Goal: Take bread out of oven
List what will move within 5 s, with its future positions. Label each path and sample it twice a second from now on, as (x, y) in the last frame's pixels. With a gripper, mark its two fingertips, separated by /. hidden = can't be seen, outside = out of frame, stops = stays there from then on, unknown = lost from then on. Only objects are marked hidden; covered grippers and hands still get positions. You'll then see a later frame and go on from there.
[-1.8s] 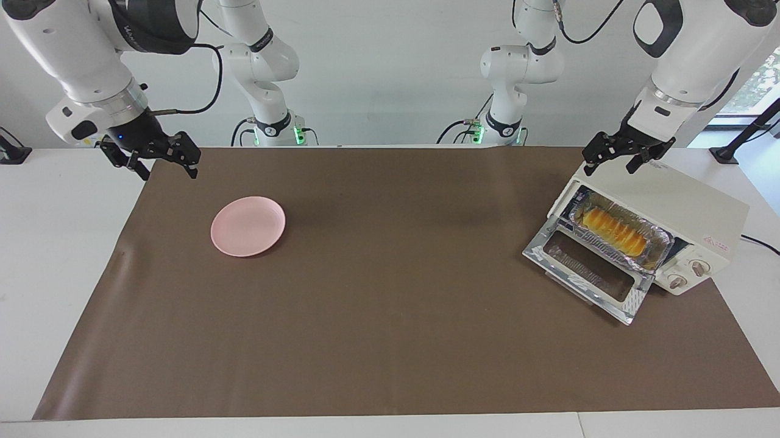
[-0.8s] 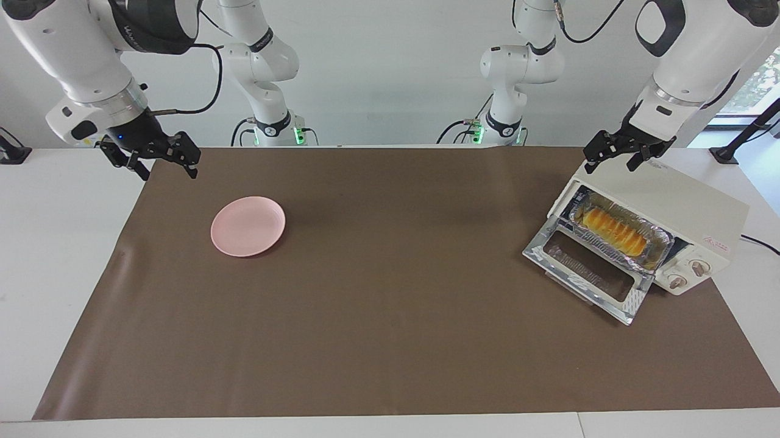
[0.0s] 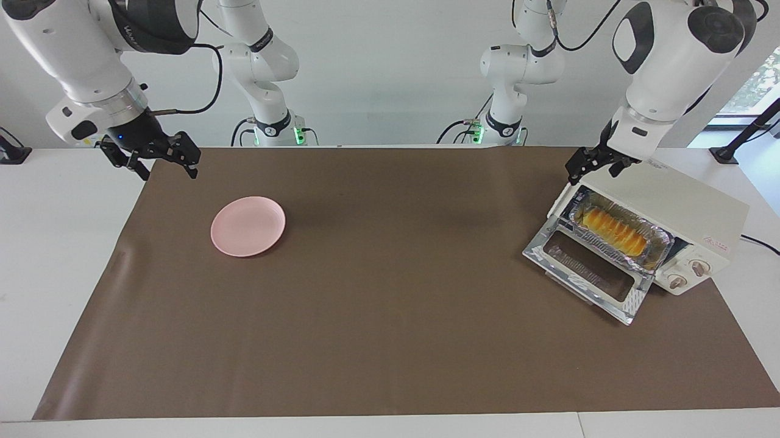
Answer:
robot's left gripper: (574, 185)/(611, 176) (576, 239)/(605, 215) (580, 261)/(605, 233) (580, 267)/(603, 240) (584, 266)/(606, 239) (586, 264)/(608, 237) (586, 265)/(608, 238) stops

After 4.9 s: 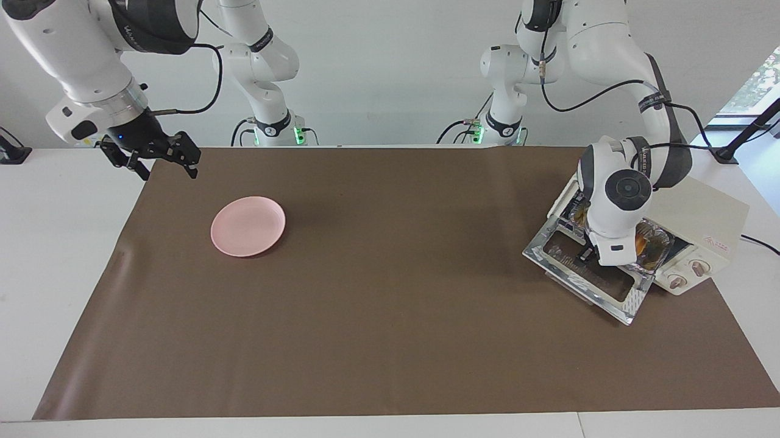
foil tray: (615, 231) (615, 231) (615, 232) (612, 237) (602, 244) (573, 252) (532, 256) (481, 266) (427, 270) (382, 247) (376, 245)
golden bread loaf: (613, 231) (613, 231) (612, 233) (606, 238) (594, 246) (566, 253) (525, 256) (476, 266) (426, 269) (383, 248) (379, 247)
robot's left gripper: (584, 263)/(604, 239) (586, 261)/(602, 242) (593, 258)/(606, 244) (599, 251)/(599, 251) (583, 260)/(583, 259) (528, 269)/(528, 268) (505, 266)/(506, 266) (451, 270)/(452, 270) (382, 262)/(383, 262) (359, 248)/(359, 248) (352, 244)/(352, 244)

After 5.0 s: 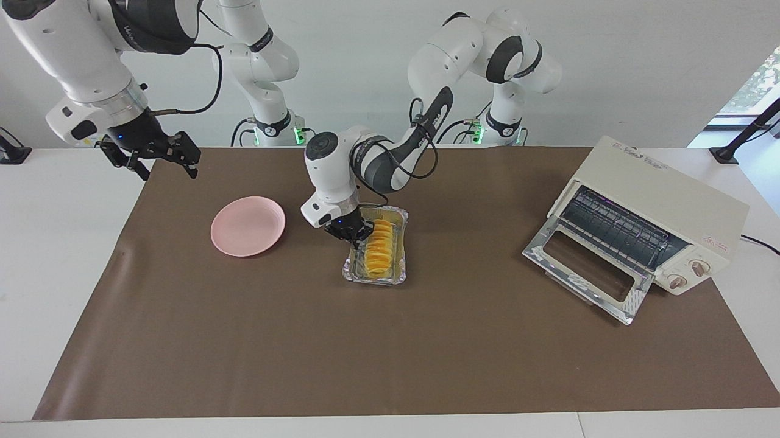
robot's left gripper: (352, 244)/(352, 244) (345, 244)/(357, 244) (339, 250)/(372, 249) (348, 259)/(382, 255) (415, 247)/(454, 240) (504, 240)/(543, 232) (578, 200)/(619, 197) (575, 174)/(617, 174) stops
robot's right gripper: (148, 176)/(192, 175) (148, 176)/(192, 175) (151, 173)/(195, 171) (151, 172)/(195, 170) (186, 182)/(231, 176) (276, 226)/(315, 212) (330, 251)/(365, 240) (335, 258)/(369, 249) (344, 261)/(368, 256) (364, 258)/(364, 258) (350, 269)/(350, 269)

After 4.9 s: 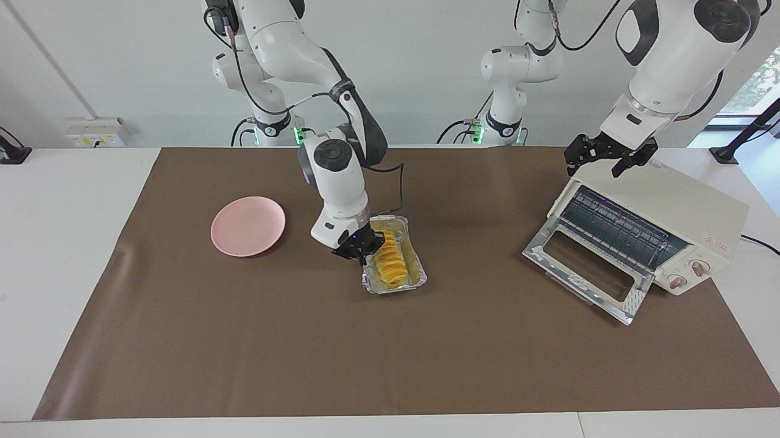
foil tray: (391, 254) (358, 268) (286, 286) (241, 297) stops
golden bread loaf: (389, 257) (361, 271) (293, 289) (250, 298) (244, 297) (245, 296) (245, 296) (245, 296) (244, 293) (235, 272) (234, 235)
robot's right gripper: (361, 264)/(361, 264) (286, 287)/(286, 287) (216, 303)/(217, 303) (201, 305)/(201, 305) (209, 301)/(210, 301) (193, 300)/(216, 298) (205, 303)/(243, 299) (220, 302)/(254, 298) (235, 299)/(243, 298) (229, 283)/(236, 282) (222, 235)/(232, 235)

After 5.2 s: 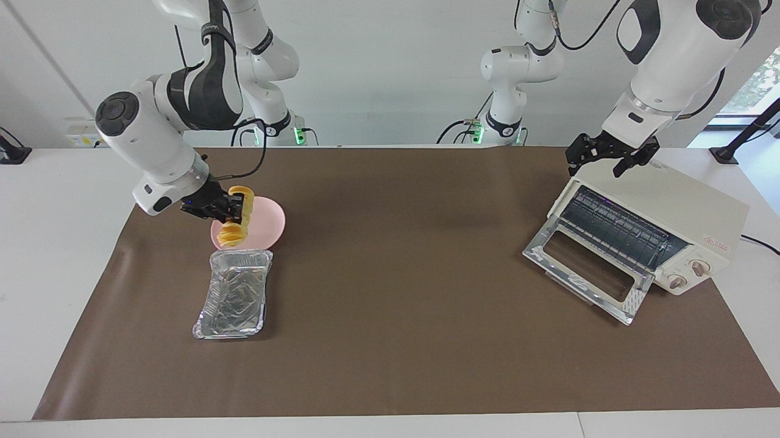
golden bread loaf: (236, 215) (249, 202) (250, 211) (249, 223) stops
robot's right gripper: (228, 222)/(238, 221) (243, 205)/(253, 205) (242, 216)/(252, 216) (239, 226)/(252, 226) (227, 225)/(258, 224) (208, 239)/(243, 237) (199, 242)/(234, 241) (173, 224)/(213, 221) (157, 186)/(201, 183) (159, 175)/(202, 172) (151, 174)/(196, 173)

